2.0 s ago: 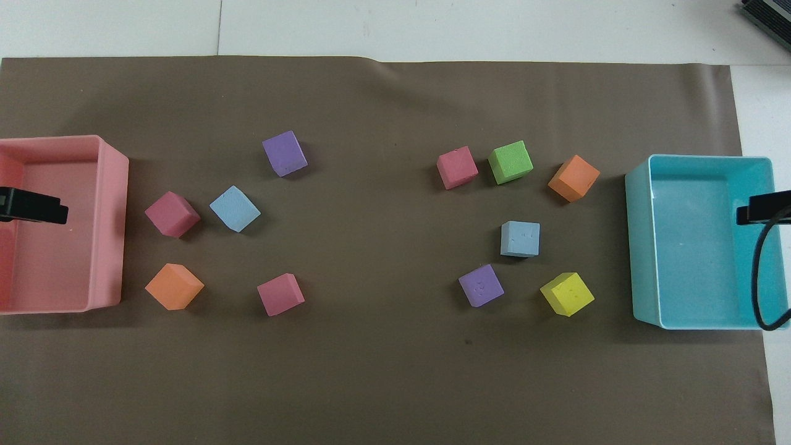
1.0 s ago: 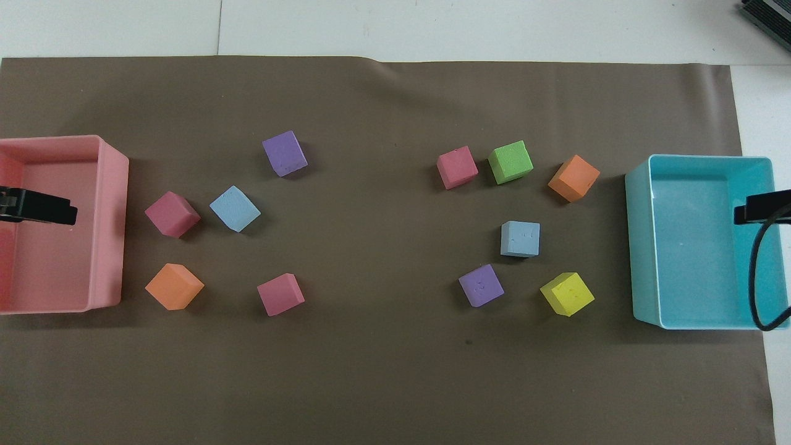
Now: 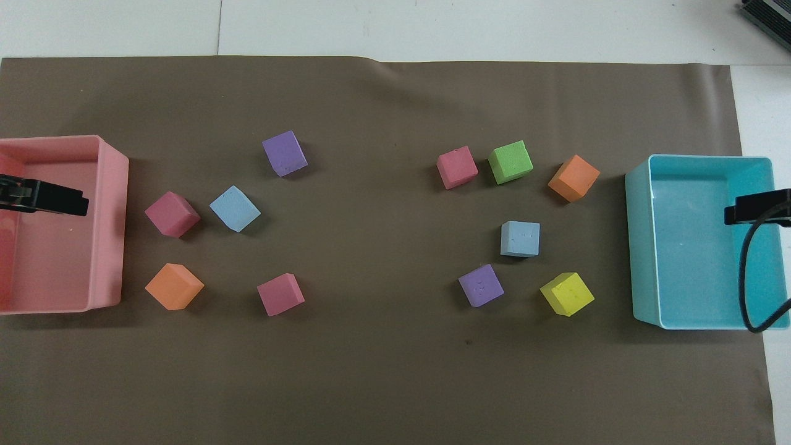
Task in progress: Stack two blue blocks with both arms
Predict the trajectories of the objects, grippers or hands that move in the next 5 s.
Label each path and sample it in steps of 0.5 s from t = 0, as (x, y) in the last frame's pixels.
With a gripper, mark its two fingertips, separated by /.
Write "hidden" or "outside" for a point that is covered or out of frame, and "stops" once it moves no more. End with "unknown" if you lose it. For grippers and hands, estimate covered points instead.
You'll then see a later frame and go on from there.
robot's left gripper: (77, 205)/(3, 197) (86, 200)/(13, 191) (86, 202)/(13, 193) (83, 202)/(10, 194) (85, 202)/(11, 193) (86, 206)/(13, 197) (87, 207)/(14, 199) (86, 206)/(13, 197) (95, 181)/(24, 173) (123, 168)/(57, 159) (137, 170)/(71, 159)
robot's right gripper: outside/(732, 215) outside/(732, 215) outside/(732, 215) outside/(732, 215) outside/(732, 215) outside/(734, 216) outside/(734, 216) (785, 225)/(715, 220) (631, 214)/(574, 210) (581, 226)/(531, 220) (569, 238)/(521, 230)

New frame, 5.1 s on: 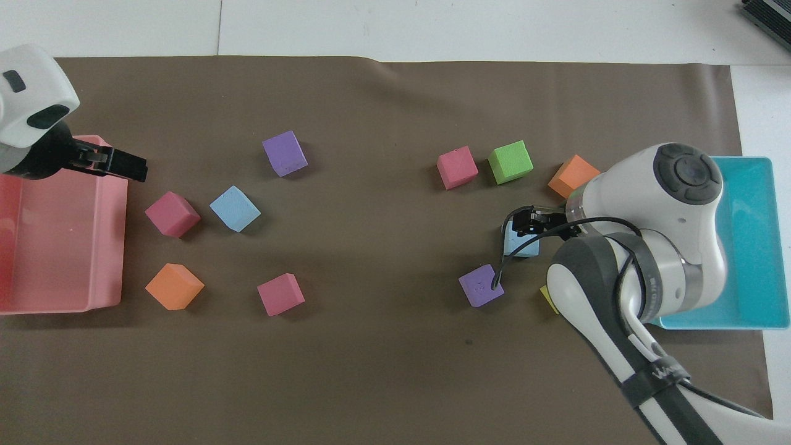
light blue block: (520, 239) (520, 239) (520, 239) (520, 239) (521, 239) (525, 232) (527, 217) (525, 208) hidden hidden hidden
robot's left gripper: (138, 170)/(72, 159) (158, 178)/(94, 164) (156, 180)/(92, 166) (153, 180)/(89, 167) (147, 181)/(83, 168) (140, 185)/(76, 173) (134, 195)/(72, 187) (137, 187)/(75, 179) (142, 191)/(81, 182) (204, 188)/(150, 186) (242, 186)/(195, 196)
robot's right gripper: (569, 238)/(522, 230) (557, 239)/(514, 236) (545, 244)/(502, 242) (544, 246)/(502, 244) (543, 246)/(504, 244) (536, 242)/(511, 241) (554, 230)/(527, 230) (520, 214)/(491, 218) (432, 232)/(404, 233) (392, 240)/(366, 241) (393, 251)/(368, 253)

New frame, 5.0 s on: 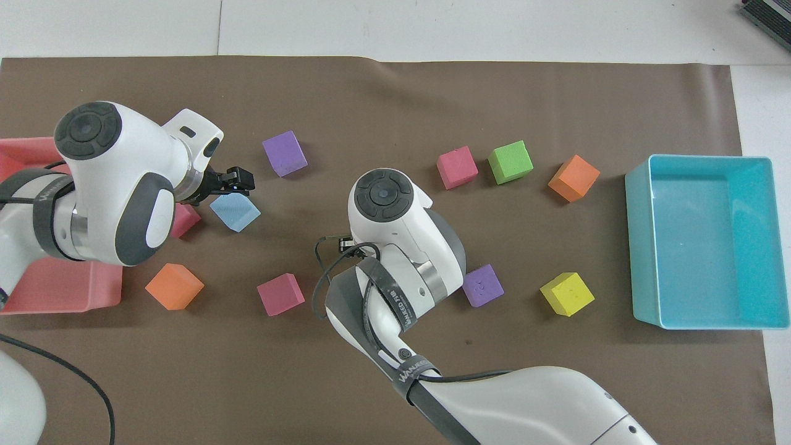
light blue block: (235, 209) (235, 209) (238, 209) (239, 209) (235, 208) (238, 183) hidden hidden hidden hidden hidden
robot's left gripper: (242, 186)/(195, 196) (252, 192)/(209, 207) (256, 202)/(214, 218) (256, 205)/(214, 221) (248, 207)/(221, 217) (251, 184)/(223, 193) (324, 211)/(297, 213) (382, 241)/(354, 239) (398, 258)/(370, 254) (394, 259)/(367, 254) (392, 261)/(365, 255)
robot's right gripper: (393, 251)/(368, 253) (395, 254)/(370, 255) (397, 255)/(369, 256) (405, 249)/(361, 251) (439, 216)/(389, 213) (477, 193)/(432, 191) (473, 199)/(448, 197) (451, 214)/(451, 214) (437, 229)/(437, 229) (426, 236)/(426, 236) (425, 236)/(425, 236)

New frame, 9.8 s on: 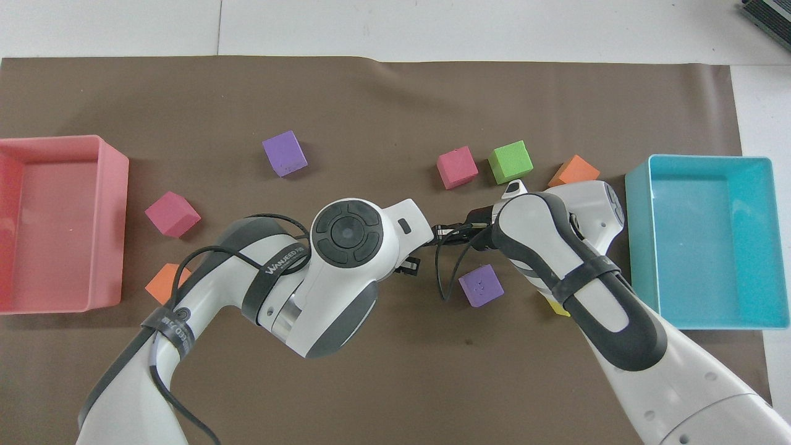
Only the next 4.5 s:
robot's left gripper: (395, 262)/(363, 253) (401, 263)/(356, 251) (401, 259)/(354, 248) (354, 253)/(300, 245) (274, 244)/(218, 236) (201, 241)/(142, 228) (132, 204)/(63, 194) (136, 201)/(69, 192) (113, 197)/(44, 190) (103, 199)/(33, 194)
robot's right gripper: (422, 241)/(421, 241) (422, 241)/(421, 241) (420, 240)/(420, 240) (423, 236)/(423, 236) (468, 223)/(449, 224) (558, 209)/(514, 211) (648, 200)/(596, 200) (757, 226)/(692, 222) outside/(738, 228) outside/(736, 231)

